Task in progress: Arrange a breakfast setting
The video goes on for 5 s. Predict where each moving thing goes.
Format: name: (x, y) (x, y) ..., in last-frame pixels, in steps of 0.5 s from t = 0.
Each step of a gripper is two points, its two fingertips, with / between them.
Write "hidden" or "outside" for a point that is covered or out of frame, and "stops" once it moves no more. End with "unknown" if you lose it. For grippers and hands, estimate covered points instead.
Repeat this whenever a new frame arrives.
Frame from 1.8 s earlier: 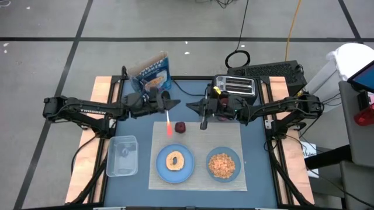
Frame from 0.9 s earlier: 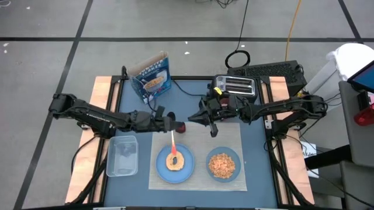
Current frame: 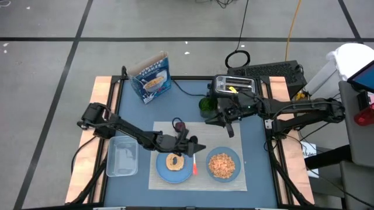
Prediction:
metal spoon with orange handle: (194, 157) (194, 157) (193, 157) (193, 157) (193, 157) (193, 157) (195, 156) (196, 155) (198, 155) (200, 154) (203, 154)
robot's right gripper: (205, 122)/(205, 122) (209, 136)/(207, 132) (202, 141)/(200, 134) (197, 143)/(195, 136) (196, 142)/(195, 137) (194, 141)/(194, 137) (194, 139)/(194, 139) (194, 139)/(194, 139) (196, 139)/(196, 138) (209, 134)/(209, 134) (217, 132)/(217, 132)

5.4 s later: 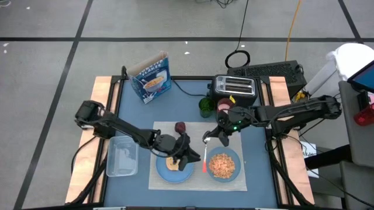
robot's left gripper: (200, 157)/(200, 160) (186, 142)/(186, 145) (182, 139)/(183, 143) (182, 139)/(183, 143) (182, 139)/(183, 143) (182, 139)/(183, 143) (182, 139)/(183, 143) (182, 139)/(183, 143) (182, 139)/(183, 143) (178, 132)/(179, 137) (156, 117)/(155, 122)
robot's right gripper: (209, 136)/(209, 136) (203, 139)/(203, 139) (202, 141)/(202, 141) (203, 139)/(203, 139) (206, 140)/(206, 140) (207, 141)/(207, 141) (206, 139)/(206, 139) (206, 139)/(206, 138) (206, 140)/(206, 139) (209, 131)/(210, 130) (227, 120)/(227, 119)

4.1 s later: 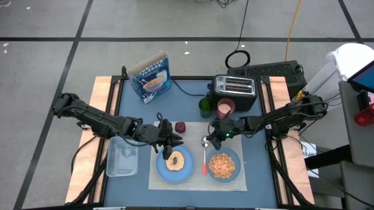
robot's left gripper: (182, 139)/(183, 143) (175, 130)/(176, 134) (150, 114)/(150, 119) (136, 104)/(136, 110) (125, 100)/(125, 105) (135, 104)/(136, 108) (138, 100)/(140, 103) (143, 107)/(145, 110) (147, 122)/(146, 126) stops
robot's right gripper: (206, 139)/(206, 138) (212, 129)/(212, 128) (230, 119)/(230, 118) (239, 116)/(238, 115) (239, 116)/(238, 115) (238, 117)/(238, 115) (238, 116)/(238, 115) (238, 116)/(238, 115) (238, 117)/(238, 115) (245, 116)/(245, 115) (253, 115)/(253, 114)

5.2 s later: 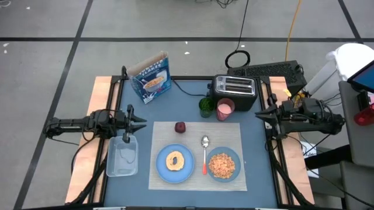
robot's right gripper: (255, 116)/(255, 114) (255, 117)/(255, 116) (248, 118)/(248, 117) (238, 119)/(238, 118) (235, 121)/(235, 120) (234, 123)/(234, 122) stops

